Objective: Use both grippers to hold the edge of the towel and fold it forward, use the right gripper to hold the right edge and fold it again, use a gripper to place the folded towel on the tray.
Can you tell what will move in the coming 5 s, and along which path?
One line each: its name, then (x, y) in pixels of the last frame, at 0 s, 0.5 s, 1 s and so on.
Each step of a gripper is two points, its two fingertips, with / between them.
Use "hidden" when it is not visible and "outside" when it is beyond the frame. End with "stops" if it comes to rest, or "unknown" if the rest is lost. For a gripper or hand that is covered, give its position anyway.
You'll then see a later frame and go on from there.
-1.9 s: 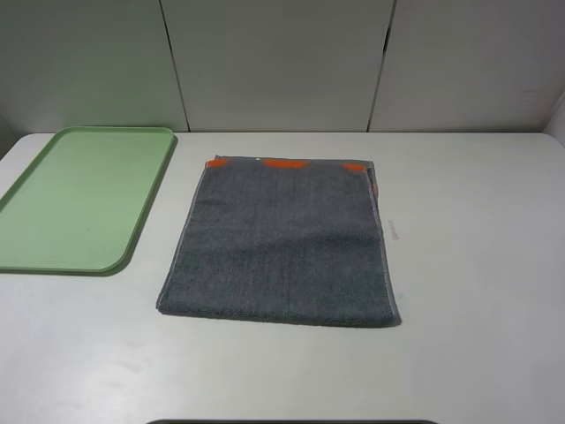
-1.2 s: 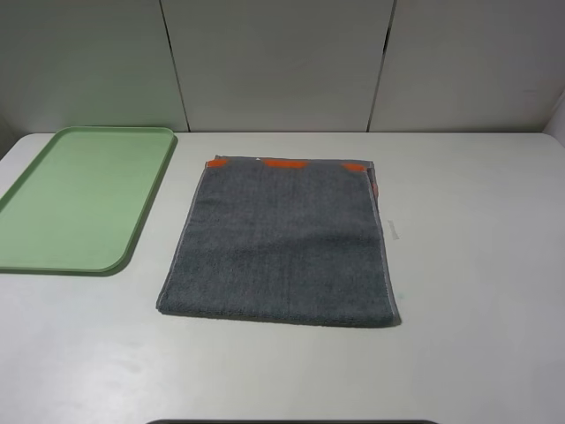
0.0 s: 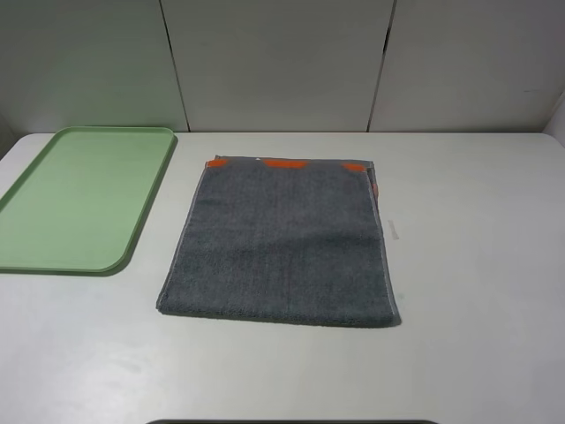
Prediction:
left gripper: outside outside outside outside (93, 273)/(48, 199) (138, 280)/(114, 215) (146, 284)/(137, 221) (156, 308)/(160, 249) (168, 324)/(177, 267) (179, 328)/(190, 273) (184, 322)/(193, 269)
right gripper: outside outside outside outside (479, 227)/(531, 167) (457, 256)/(481, 182) (445, 267)/(463, 198) (440, 264)/(458, 196) (438, 261)/(457, 195) (421, 274)/(433, 204) (383, 314)/(383, 242)

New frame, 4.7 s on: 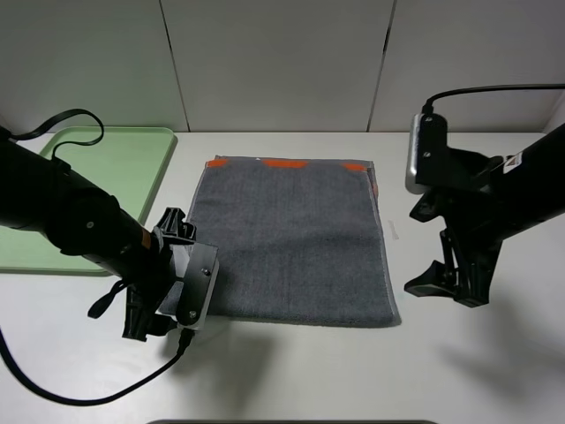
grey towel with orange pattern: (280, 241) (280, 241) (280, 241) (280, 241) (280, 241) (281, 242) (282, 244) (283, 241) (279, 244) (281, 232) (282, 227)
left gripper: (183, 324)/(192, 270) (185, 320)/(194, 268) (186, 320)/(195, 268) (186, 320)/(195, 268) (187, 319)/(195, 269) (189, 313)/(195, 277) (191, 303)/(193, 294) (191, 300)/(192, 293) (176, 307)/(179, 300) (172, 283)/(175, 276) (159, 257)/(161, 250)
right gripper: (404, 288)/(409, 215) (371, 329)/(368, 258) (364, 341)/(361, 273) (360, 342)/(359, 276) (358, 341)/(358, 276) (358, 338)/(358, 284) (358, 320)/(357, 293) (356, 307)/(357, 298) (357, 311)/(358, 303) (367, 286)/(369, 278) (377, 274)/(379, 266)

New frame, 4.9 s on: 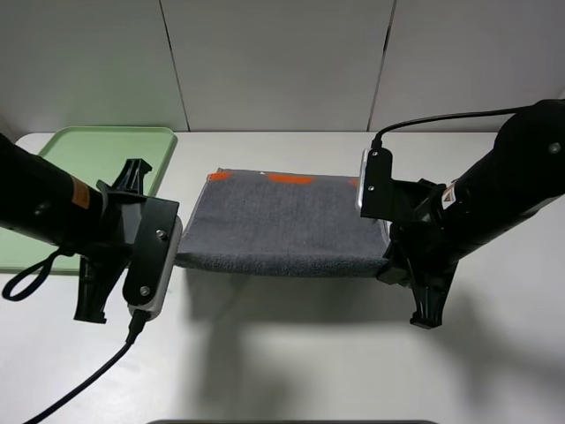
grey towel with orange pattern: (282, 227) (277, 228) (274, 232) (275, 236) (272, 238) (271, 240) (274, 241) (276, 239) (278, 239) stops
left gripper: (162, 260)/(164, 253) (144, 245)/(145, 238) (135, 236)/(136, 228) (140, 233)/(141, 225) (156, 217)/(157, 210) (171, 206)/(172, 199) (184, 203)/(185, 197) (189, 201)/(189, 194) (185, 208)/(191, 183) (180, 220)/(192, 170) (180, 220)/(192, 170)
right gripper: (376, 276)/(378, 269) (381, 262)/(383, 254) (382, 252)/(385, 244) (379, 241)/(382, 233) (370, 225)/(372, 218) (362, 217)/(364, 209) (358, 214)/(359, 207) (358, 214)/(360, 206) (362, 220)/(365, 192) (367, 229)/(372, 173) (376, 219)/(381, 174)

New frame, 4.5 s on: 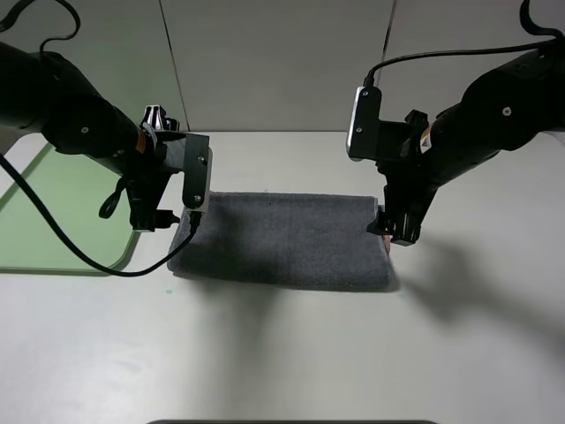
left gripper: (180, 220)/(192, 170) (180, 220)/(192, 170) (181, 219)/(192, 170) (181, 219)/(192, 170) (181, 219)/(192, 170) (181, 219)/(192, 170) (181, 219)/(192, 170) (181, 219)/(192, 170) (181, 219)/(192, 170) (180, 220)/(192, 170) (190, 214)/(185, 170)
right gripper: (366, 230)/(372, 173) (376, 220)/(380, 174) (385, 209)/(389, 175) (394, 199)/(398, 176) outside outside outside outside outside outside outside

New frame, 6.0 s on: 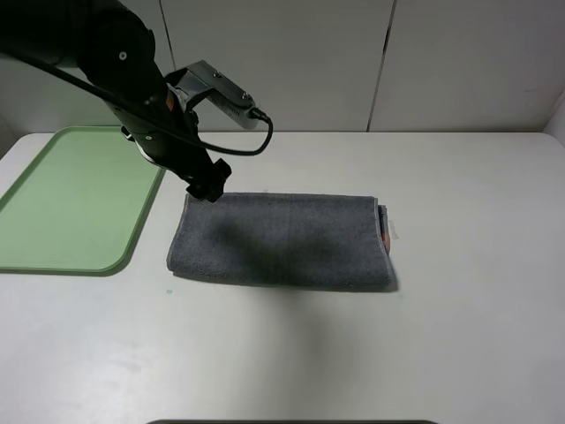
grey towel with orange pattern: (282, 241) (282, 241) (282, 241) (282, 241) (282, 241) (283, 240) (284, 238) (265, 236) (236, 233) (210, 229) (224, 234)
left gripper: (212, 201)/(169, 170) (221, 219)/(155, 196) (216, 247)/(151, 227) (211, 257)/(148, 240) (210, 259)/(159, 247) (205, 253)/(173, 245) (200, 246)/(187, 242) (182, 237)/(172, 235) (154, 223)/(145, 220) (134, 208)/(124, 205) (167, 214)/(157, 211)

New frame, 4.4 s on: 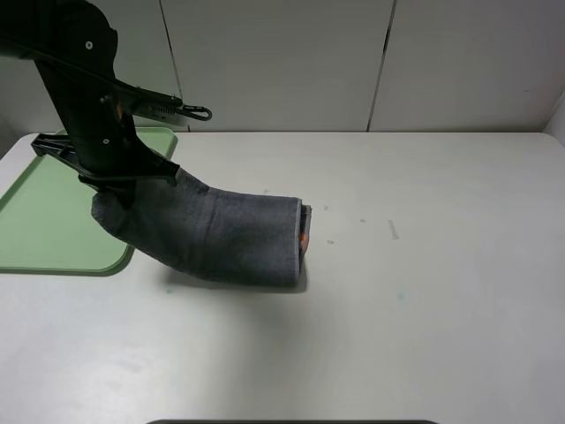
grey towel with orange pattern: (207, 228) (221, 233) (234, 238) (243, 240) (250, 242) (255, 241) stops
left gripper: (127, 207)/(117, 204) (160, 213)/(151, 210) (193, 219)/(184, 216) (219, 229)/(209, 226) (244, 240)/(234, 235) (271, 249)/(232, 231) (288, 250)/(219, 217) (277, 226)/(204, 205) (247, 212)/(174, 204) (241, 220)/(171, 217) (241, 232)/(174, 232)

